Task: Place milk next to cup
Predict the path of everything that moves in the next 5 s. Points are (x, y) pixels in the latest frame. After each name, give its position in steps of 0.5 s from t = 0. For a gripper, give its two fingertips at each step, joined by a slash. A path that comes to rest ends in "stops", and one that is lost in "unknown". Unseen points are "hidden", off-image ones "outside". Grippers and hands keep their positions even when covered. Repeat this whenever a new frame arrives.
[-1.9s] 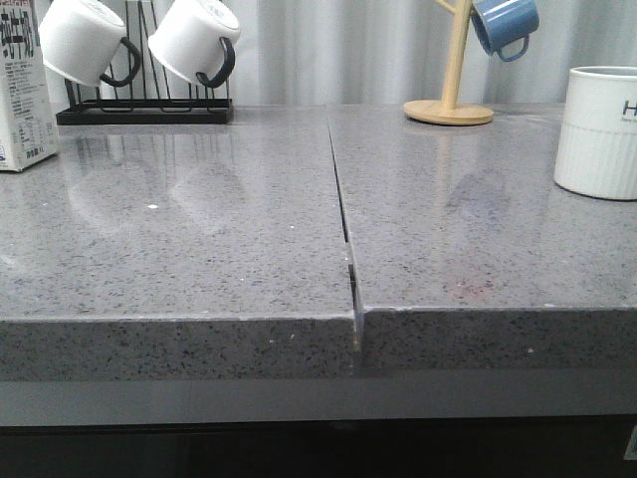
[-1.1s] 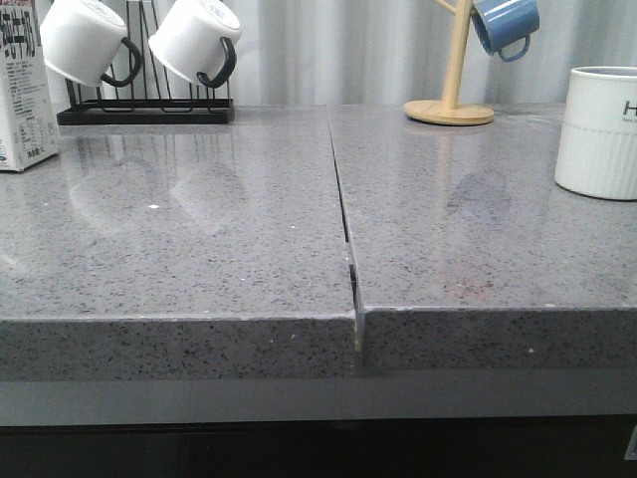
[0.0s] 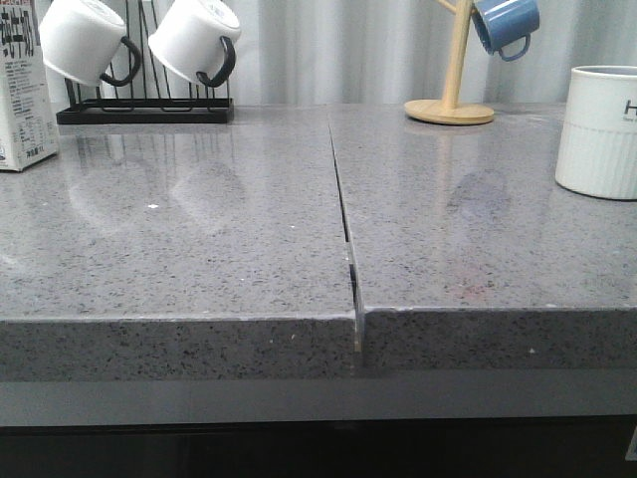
white HOME mug: (613, 132) (613, 132) (613, 132) (559, 126) (468, 114) (378, 103) (336, 112) (328, 132) stops
robot's right gripper: outside outside outside outside (632, 59)/outside (440, 87)/(444, 88) (382, 115)/(400, 117) (435, 106)/(470, 108) outside outside outside

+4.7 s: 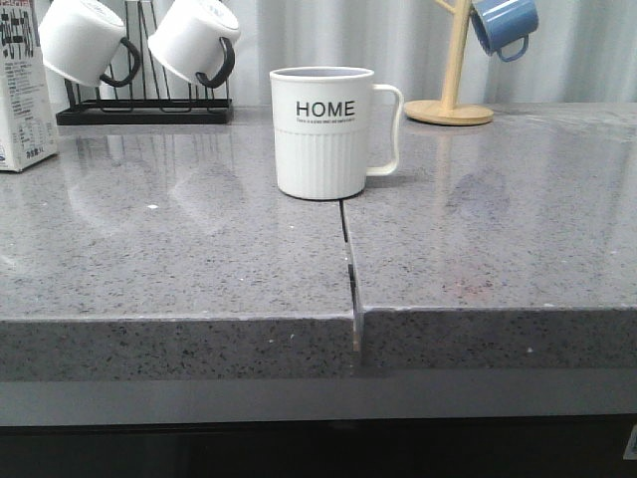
blue and white milk carton: (12, 82) (12, 82) (12, 82) (12, 82) (12, 82) (11, 81) (9, 80) (33, 65) (76, 40) (150, 47) (201, 77)
robot's left gripper: outside outside outside outside outside outside outside/(30, 49) outside/(33, 60) outside outside (237, 53)/(287, 50)

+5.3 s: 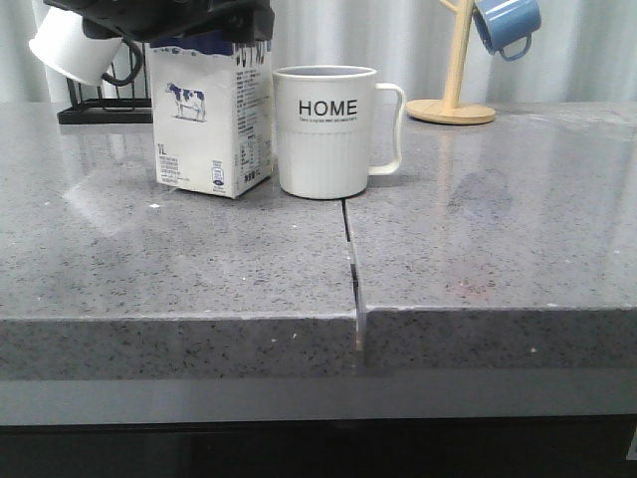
robot's left gripper: (230, 63)/(301, 55) (211, 27)/(286, 8) outside outside outside outside outside stops

